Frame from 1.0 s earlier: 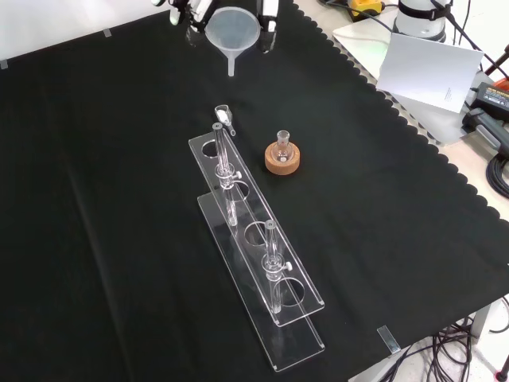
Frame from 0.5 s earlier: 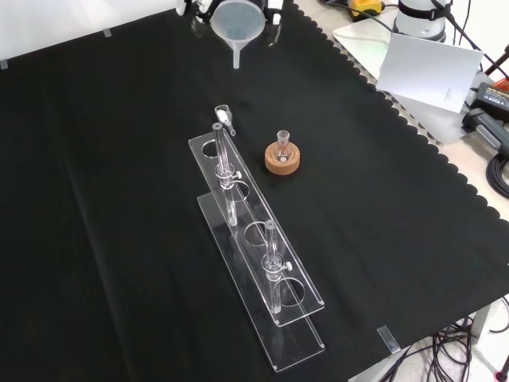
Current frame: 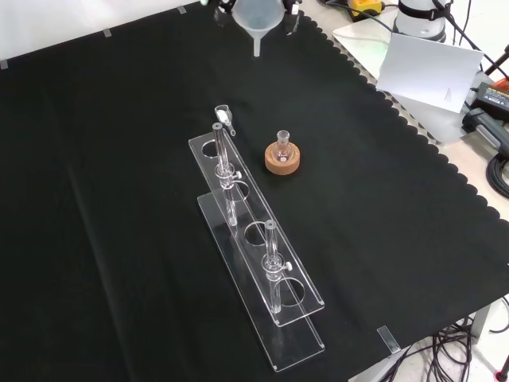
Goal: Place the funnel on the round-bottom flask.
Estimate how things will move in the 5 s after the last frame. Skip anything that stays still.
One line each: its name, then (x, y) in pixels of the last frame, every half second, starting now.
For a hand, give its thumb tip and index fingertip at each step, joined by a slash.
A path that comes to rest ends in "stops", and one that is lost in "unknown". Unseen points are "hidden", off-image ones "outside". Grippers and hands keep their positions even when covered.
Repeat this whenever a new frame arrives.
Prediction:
translucent plastic funnel: (258, 14) (263, 24) (269, 33) (278, 54) (288, 78) (284, 88) (279, 93) (276, 93) (280, 95) (277, 104) (271, 102)
white five-fingered robot hand: (290, 31)/(222, 22) (295, 40)/(228, 29) (299, 49)/(234, 35) (307, 69)/(244, 57) (317, 92)/(254, 82) (313, 102)/(251, 92) (307, 107)/(246, 97) (304, 108)/(244, 97) (308, 109)/(249, 99) (304, 119)/(245, 108) (297, 116)/(240, 106)

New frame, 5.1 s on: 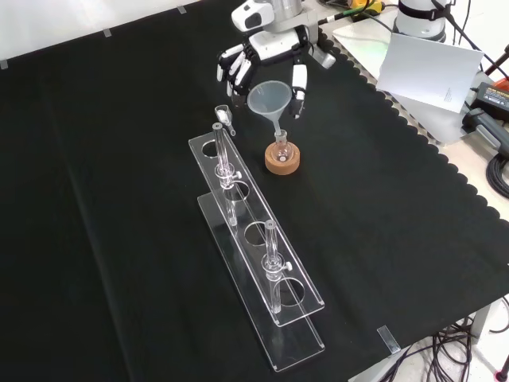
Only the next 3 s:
translucent plastic funnel: (270, 100) (268, 104) (269, 109) (277, 119) stops
white five-fingered robot hand: (295, 115)/(239, 105) (293, 118)/(237, 107) (293, 123)/(238, 110) (302, 132)/(248, 117) (306, 129)/(243, 110) (305, 112)/(232, 87) (308, 85)/(229, 60)

